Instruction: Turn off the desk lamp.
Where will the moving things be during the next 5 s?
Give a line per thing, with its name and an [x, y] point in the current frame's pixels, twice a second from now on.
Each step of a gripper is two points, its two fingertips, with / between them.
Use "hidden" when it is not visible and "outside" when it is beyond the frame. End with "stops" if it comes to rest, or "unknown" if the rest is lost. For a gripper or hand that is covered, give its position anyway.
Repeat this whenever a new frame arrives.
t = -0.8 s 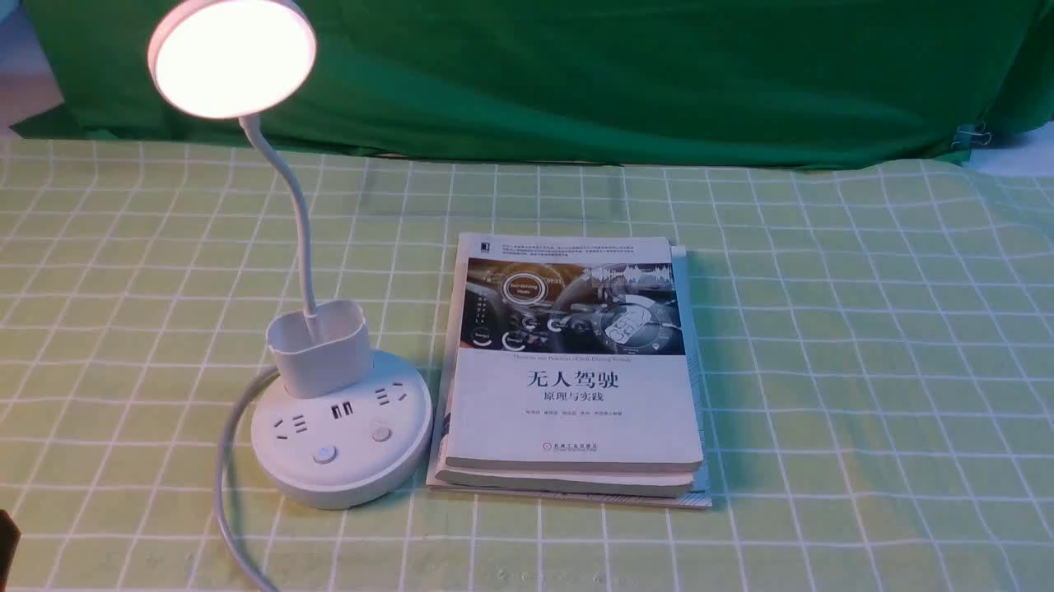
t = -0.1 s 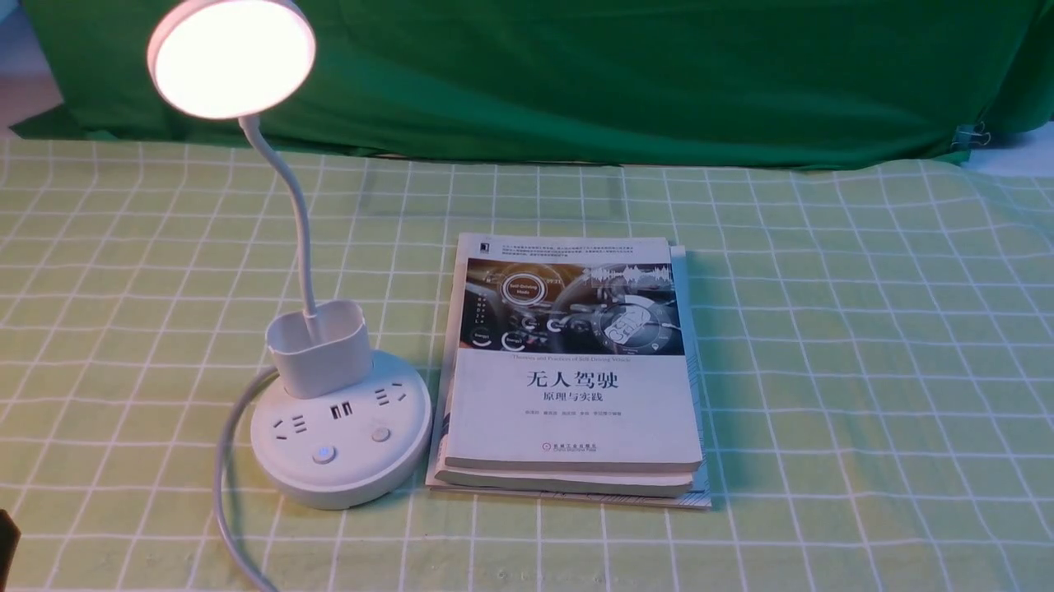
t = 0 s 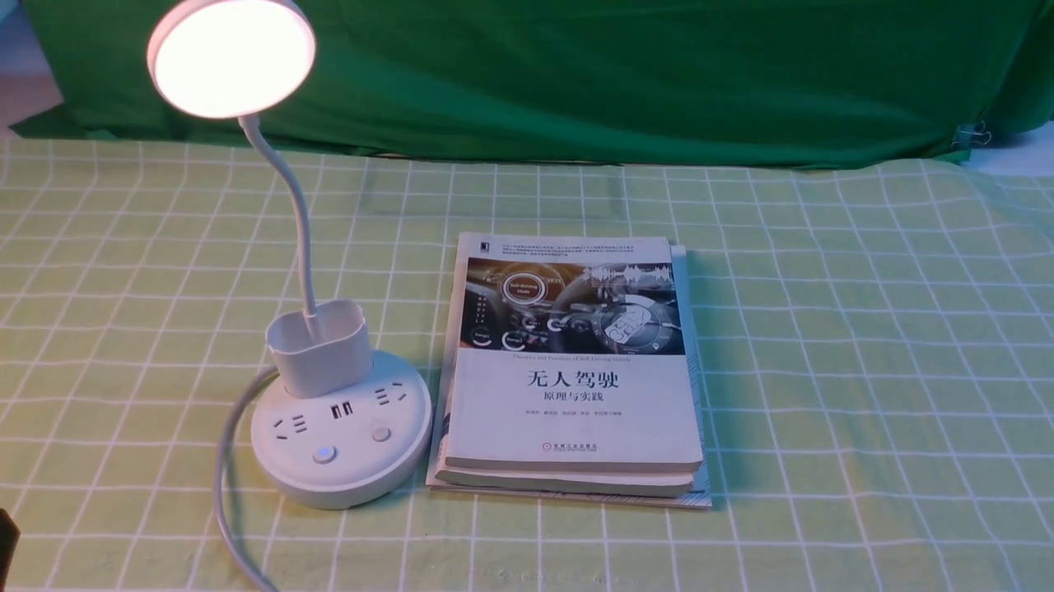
robot's left gripper: outside outside [145, 451]/[145, 451] [349, 491]/[349, 491] [404, 432]/[404, 432] [404, 420]/[404, 420] [396, 419]/[396, 419] [396, 434]/[396, 434] [393, 423]/[393, 423] [391, 416]/[391, 416] [390, 433]/[390, 433]

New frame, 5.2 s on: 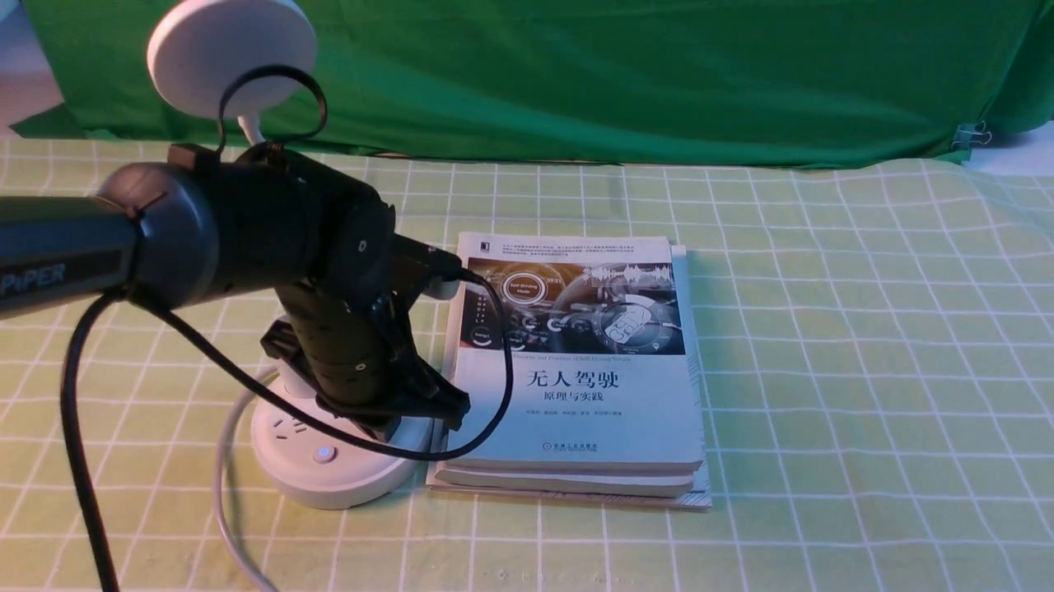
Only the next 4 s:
robot's left gripper: [389, 429]/[389, 429] [336, 476]/[336, 476] [252, 498]/[252, 498] [204, 433]/[204, 433] outside outside stops

